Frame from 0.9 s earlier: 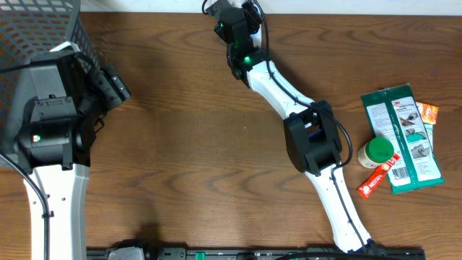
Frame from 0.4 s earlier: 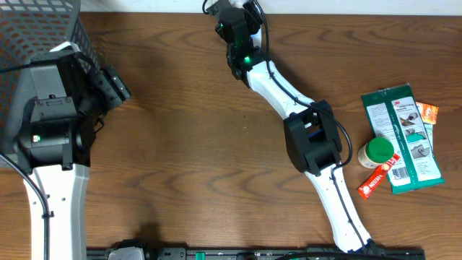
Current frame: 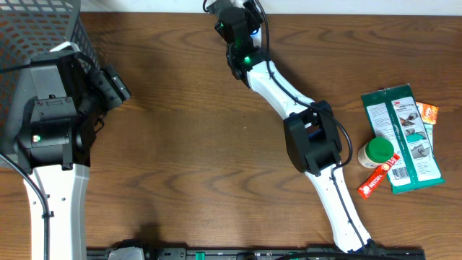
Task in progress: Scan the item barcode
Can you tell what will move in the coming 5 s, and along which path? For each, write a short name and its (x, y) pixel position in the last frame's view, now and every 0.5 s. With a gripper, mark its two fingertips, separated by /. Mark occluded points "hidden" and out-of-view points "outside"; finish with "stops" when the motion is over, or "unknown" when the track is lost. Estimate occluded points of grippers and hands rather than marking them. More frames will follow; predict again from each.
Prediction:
white tub with blue label: hidden hidden (335, 56) (348, 107) (353, 122) (354, 124) stops
robot's right gripper: (231, 13)/(251, 0) (234, 19)/(256, 6) (298, 42)/(331, 33) (339, 107)/(368, 110) (345, 125)/(370, 131) (342, 115)/(376, 122) (331, 104)/(349, 108) (326, 122)/(326, 122) (308, 120)/(323, 121) (295, 119)/(325, 122) (295, 119)/(324, 122)

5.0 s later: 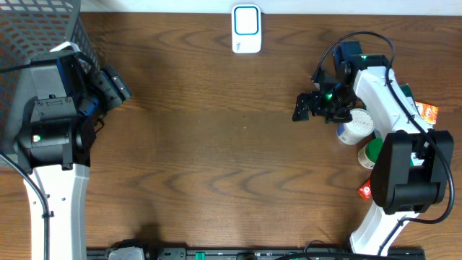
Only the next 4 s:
robot's right gripper: (295, 119)/(324, 122) (295, 119)/(324, 122) (295, 119)/(324, 122) (295, 119)/(324, 122) (295, 119)/(324, 122) (295, 119)/(324, 122) (295, 118)/(325, 121) (333, 75)/(377, 66) (373, 109)/(436, 95)

